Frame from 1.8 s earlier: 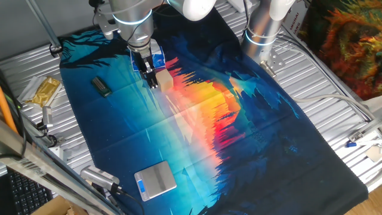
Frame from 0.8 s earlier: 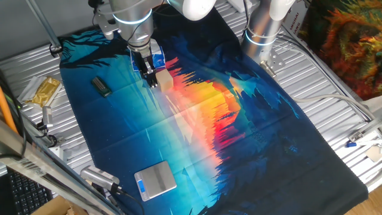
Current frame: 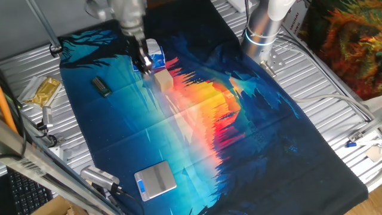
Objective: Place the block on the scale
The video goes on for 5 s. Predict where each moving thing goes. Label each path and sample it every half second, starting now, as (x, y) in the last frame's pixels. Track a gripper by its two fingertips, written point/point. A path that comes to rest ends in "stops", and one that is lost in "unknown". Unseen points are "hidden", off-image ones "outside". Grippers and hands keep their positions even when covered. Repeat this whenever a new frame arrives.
gripper: (146, 77)/(143, 74) (140, 68)/(140, 68) (139, 65)/(139, 65) (138, 58)/(138, 58) (141, 42)/(141, 42) (141, 45)/(141, 45) (143, 53)/(142, 52) (146, 60)/(143, 55) (151, 68)/(142, 53) (151, 66)/(141, 51) (151, 65)/(141, 49)

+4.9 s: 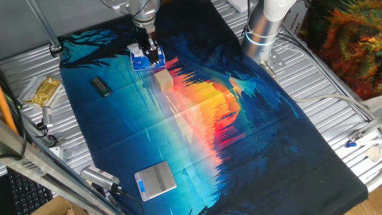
gripper: (151, 64)/(141, 49) (151, 64)/(141, 48) (151, 63)/(141, 48) (152, 63)/(140, 48) (152, 62)/(140, 49) (151, 63)/(141, 48) (149, 63)/(137, 48) (145, 64)/(134, 48) (148, 65)/(138, 50) (151, 73)/(143, 58) (150, 77)/(141, 62)

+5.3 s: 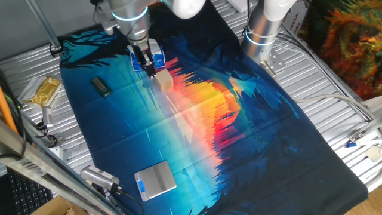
gripper: (152, 77)/(143, 63) (150, 80)/(142, 66) (150, 82)/(142, 68) (151, 82)/(143, 69) (151, 82)/(142, 69) (151, 83)/(142, 69) (151, 82)/(142, 69) (152, 82)/(144, 69) (157, 83)/(150, 70) (159, 89)/(151, 76) (164, 89)/(157, 76)

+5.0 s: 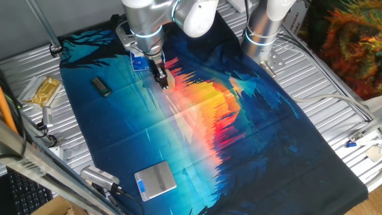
wooden block: (165, 81) (167, 80) (166, 80) (161, 82) (158, 83) (157, 85) (156, 91) (155, 103) (158, 130) stops
gripper: (164, 89)/(156, 76) (163, 88)/(158, 78) (164, 86)/(159, 76) (157, 88)/(152, 77) (151, 91)/(147, 80) (152, 91)/(147, 80) (151, 95)/(146, 83) (151, 108)/(146, 95) (150, 131)/(147, 117) (152, 141)/(148, 127) (152, 141)/(148, 127)

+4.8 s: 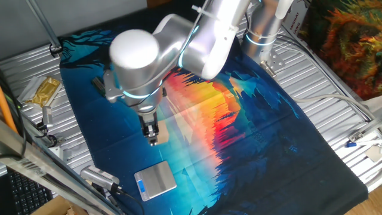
wooden block: (158, 133) (158, 132) (158, 132) (159, 132) (159, 132) (160, 133) (159, 142) (158, 154) (157, 162) (156, 167) (155, 171)
gripper: (152, 140)/(149, 126) (153, 140)/(149, 125) (153, 141)/(148, 127) (154, 140)/(146, 127) (155, 139)/(146, 127) (155, 141)/(147, 129) (155, 147)/(150, 133) (151, 163)/(148, 148) (152, 172)/(149, 156) (149, 175)/(146, 159) (149, 181)/(146, 165)

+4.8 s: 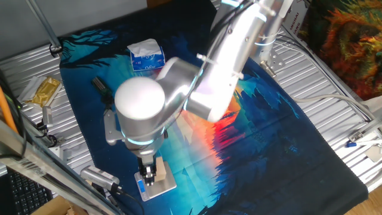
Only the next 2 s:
gripper: (149, 177)/(146, 161) (149, 183)/(146, 167) (149, 185)/(145, 169) (149, 184)/(145, 168) (152, 187)/(145, 166)

